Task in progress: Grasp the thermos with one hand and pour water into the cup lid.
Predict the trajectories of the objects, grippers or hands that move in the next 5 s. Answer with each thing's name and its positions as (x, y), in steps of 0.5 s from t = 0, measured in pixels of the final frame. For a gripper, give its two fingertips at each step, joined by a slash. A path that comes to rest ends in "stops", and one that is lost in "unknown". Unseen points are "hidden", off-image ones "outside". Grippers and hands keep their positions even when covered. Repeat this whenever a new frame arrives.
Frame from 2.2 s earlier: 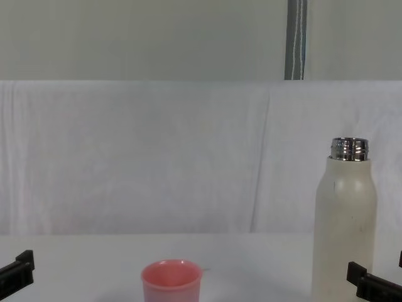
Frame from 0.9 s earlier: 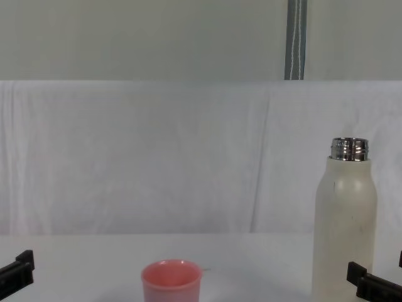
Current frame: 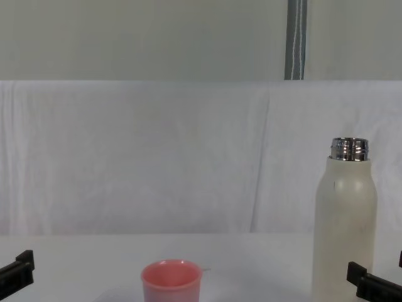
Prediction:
cream thermos bottle: (345, 232) (345, 232) (345, 232) (345, 232) (345, 231) (344, 231) (344, 231) (340, 231) (336, 230) (332, 229) (329, 229)
robot's right gripper: (348, 263)/(398, 255) (348, 263)/(398, 255) (348, 263)/(398, 255) (354, 256)/outside (343, 253)/(390, 245) (340, 245)/(386, 238) (328, 240)/(373, 233) (320, 235)/(364, 228) (313, 229)/(356, 222) (306, 229)/(347, 222) (299, 228)/(338, 220)

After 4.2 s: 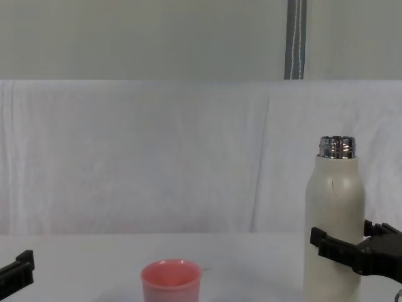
cream thermos bottle: (334, 230) (331, 229) (328, 229) (325, 229) (325, 228) (329, 225) (327, 214) (316, 201) (302, 196) (285, 202) (269, 206)
robot's right gripper: (310, 228)/(352, 221) (303, 229)/(343, 221) (297, 227)/(337, 219) (293, 227)/(332, 218) (294, 227)/(331, 219) (296, 226)/(334, 217) (300, 215)/(336, 195) (286, 210)/(317, 178) (274, 212)/(299, 171) (267, 229)/(281, 177) (258, 230)/(267, 176)

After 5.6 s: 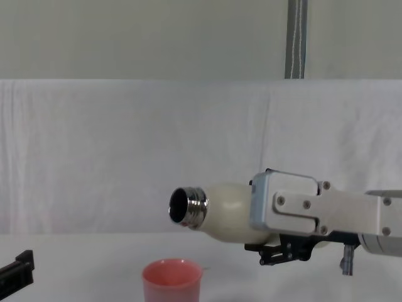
cream thermos bottle: (252, 215) (249, 223) (251, 227) (254, 230) (259, 232) (265, 234) (266, 231) (262, 227) (258, 224) stops
robot's right gripper: (243, 243)/(250, 186) (242, 250)/(247, 193) (245, 252)/(249, 196) (249, 254)/(251, 199) (255, 260)/(257, 205) (259, 259)/(259, 204) (259, 254)/(258, 200) (256, 252)/(255, 197) (252, 248)/(251, 193) (251, 248)/(250, 193) (250, 246)/(249, 191)

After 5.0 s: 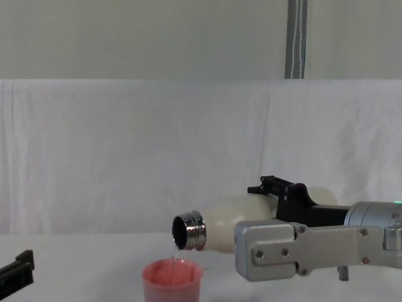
cream thermos bottle: (256, 221) (257, 221) (258, 221) (259, 221) (259, 219) (258, 220) (273, 203) (304, 182) (347, 186) (360, 202) (371, 215)
robot's right gripper: (250, 246)/(249, 191) (250, 247)/(249, 192) (252, 246)/(250, 191) (253, 245)/(251, 191) (253, 245)/(251, 190) (246, 246)/(255, 191) (254, 224)/(275, 174) (274, 193)/(308, 162) (317, 184)/(356, 170) (336, 192)/(376, 182) (339, 213)/(380, 205)

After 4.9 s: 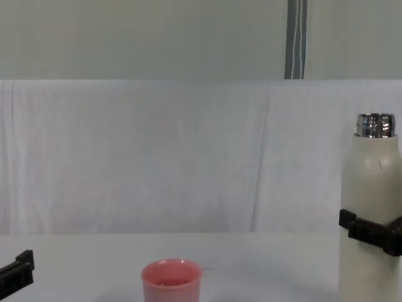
cream thermos bottle: (371, 214) (372, 221) (371, 226) (370, 227) (369, 229) (368, 230) (368, 231) (370, 231) stops
robot's right gripper: (339, 210)/(380, 202) (340, 219)/(380, 211) (339, 228)/(380, 221) (336, 231)/(376, 221) (336, 231)/(376, 221) (336, 231)/(376, 221) (335, 231)/(377, 221) (338, 228)/(381, 219) (340, 227)/(383, 218) (343, 231)/(386, 222) (349, 233)/(393, 225)

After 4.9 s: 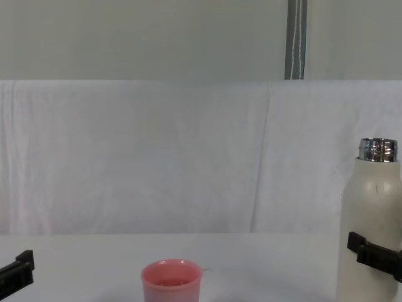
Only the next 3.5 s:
robot's right gripper: (348, 232)/(392, 224) (352, 236)/(397, 227) (358, 240)/outside (366, 243)/outside (378, 251)/outside (349, 265)/(399, 251) (331, 269)/(382, 255) (313, 268)/(363, 253)

